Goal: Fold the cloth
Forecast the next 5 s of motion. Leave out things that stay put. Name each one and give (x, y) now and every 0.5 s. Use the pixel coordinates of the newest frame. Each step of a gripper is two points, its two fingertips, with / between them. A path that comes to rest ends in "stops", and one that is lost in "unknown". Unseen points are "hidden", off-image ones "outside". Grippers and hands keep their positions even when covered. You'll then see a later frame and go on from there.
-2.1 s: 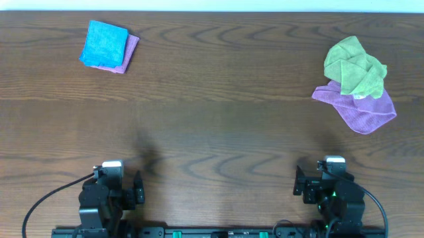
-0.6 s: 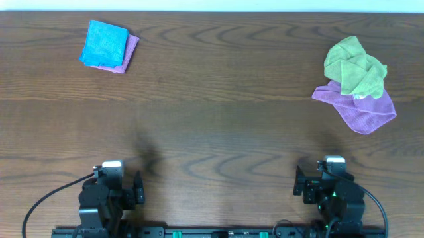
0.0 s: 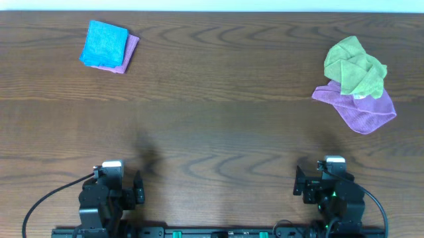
green cloth: (357, 75) (357, 75) (357, 75) (357, 75) (357, 75) (357, 75) (336, 59) (291, 60) (209, 102) (193, 112) (193, 112)
robot's right gripper: (298, 168)/(332, 168) (302, 163)/(335, 167) (322, 116)/(358, 126) (356, 63)/(393, 78) (362, 63)/(395, 78) (352, 74)/(374, 87) (361, 64)/(361, 64) (299, 55)/(299, 55) (205, 109)/(223, 100) (206, 118)/(228, 112) (210, 104)/(232, 99)

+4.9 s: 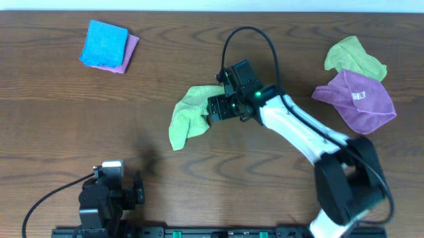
green cloth: (193, 112) (193, 112) (193, 111) (194, 110) (201, 88) (202, 70) (203, 73) stops
robot's right gripper: (208, 108)/(231, 104) (213, 97)/(235, 94) (214, 97)/(231, 94) (222, 99)/(222, 99) (213, 57)/(213, 57) (215, 52)/(215, 52) (212, 49)/(237, 46) (226, 75)/(244, 80) (221, 78)/(233, 84) (220, 77)/(231, 83) (224, 79)/(224, 79)

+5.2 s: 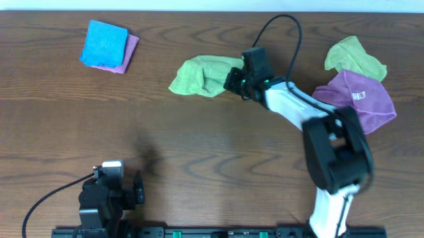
green cloth: (206, 75) (229, 114) (232, 118) (236, 123) (234, 121) (231, 118) (234, 103) stops
robot's left gripper: (105, 173)/(138, 173) (105, 173)/(138, 173) (105, 173)/(138, 173) (105, 173)/(138, 173) (105, 173)/(138, 173) (105, 173)/(138, 173) (105, 173)/(138, 173) (105, 173)/(138, 173) (103, 173)/(137, 173) (112, 167)/(145, 169) (130, 160)/(159, 159)
robot's right gripper: (228, 81)/(228, 81) (254, 116)/(258, 117) (252, 116)/(269, 121) (263, 122)/(280, 134) (262, 128)/(264, 129) (253, 96)/(253, 96) (247, 68)/(258, 71) (248, 88)/(265, 96) (258, 122)/(275, 129) (260, 127)/(276, 133) (254, 125)/(268, 131)

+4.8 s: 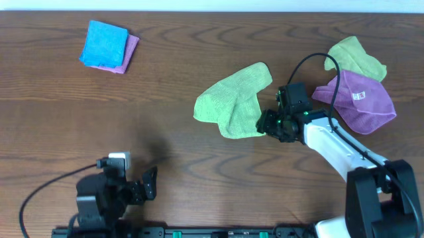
green cloth: (234, 102) (234, 102) (234, 102) (233, 102) (233, 102) (233, 102) (233, 101) (229, 90) (223, 77) (218, 72) (217, 100)
robot's left gripper: (126, 167)/(156, 168) (147, 139)/(172, 135) (162, 121)/(181, 109) (185, 115)/(202, 103) (185, 114)/(202, 100) (199, 112)/(204, 108) (202, 111)/(202, 111) (184, 76)/(184, 76) (175, 56)/(175, 56) (176, 69)/(177, 69) (176, 115)/(176, 114)
robot's right gripper: (257, 124)/(272, 130) (254, 125)/(261, 128) (255, 128)/(255, 128) (252, 129)/(252, 129) (251, 129)/(251, 129) (250, 129)/(250, 129) (250, 128)/(250, 128) (257, 93)/(257, 93) (267, 58)/(267, 58) (266, 68)/(266, 68) (266, 110)/(266, 110)

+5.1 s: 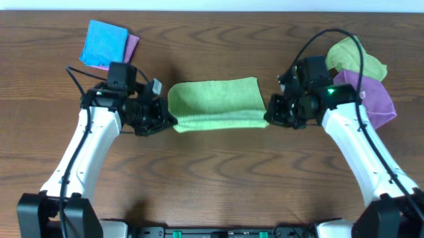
green cloth: (217, 105) (218, 112) (217, 105) (218, 101) (217, 100) (216, 99) stops
robot's left gripper: (176, 122)/(177, 122) (179, 145)/(180, 145) (177, 114)/(178, 114) (179, 104)/(180, 103) (179, 100)/(180, 100) (172, 97)/(178, 93) (169, 87)/(170, 86) (183, 94)/(183, 93) (183, 100)/(183, 100) stops
robot's right gripper: (265, 117)/(265, 117) (266, 136)/(266, 136) (263, 97)/(263, 97) (259, 84)/(259, 84) (258, 80)/(258, 80) (257, 80)/(262, 81) (259, 83)/(274, 86) (254, 84)/(270, 91) (252, 83)/(266, 91) (248, 83)/(260, 91) (248, 83)/(248, 83)

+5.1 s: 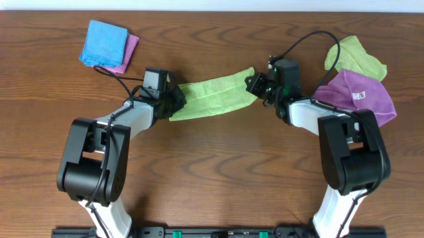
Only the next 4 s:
green cloth: (213, 97) (207, 97) (197, 99) (194, 99) (191, 100) stops
robot's left gripper: (183, 100)/(183, 100) (183, 100)/(183, 100) (183, 100)/(183, 100) (183, 98)/(183, 98) (168, 85)/(168, 85) (161, 84)/(161, 84) (143, 88)/(158, 81) (138, 108)/(164, 95) (153, 119)/(176, 103)
robot's right gripper: (246, 79)/(246, 79) (225, 77)/(225, 77) (194, 81)/(194, 81) (185, 86)/(185, 86) (183, 86)/(183, 86) (168, 89)/(177, 89) (160, 94)/(175, 93) (210, 82)/(235, 79) (263, 106)/(293, 99)

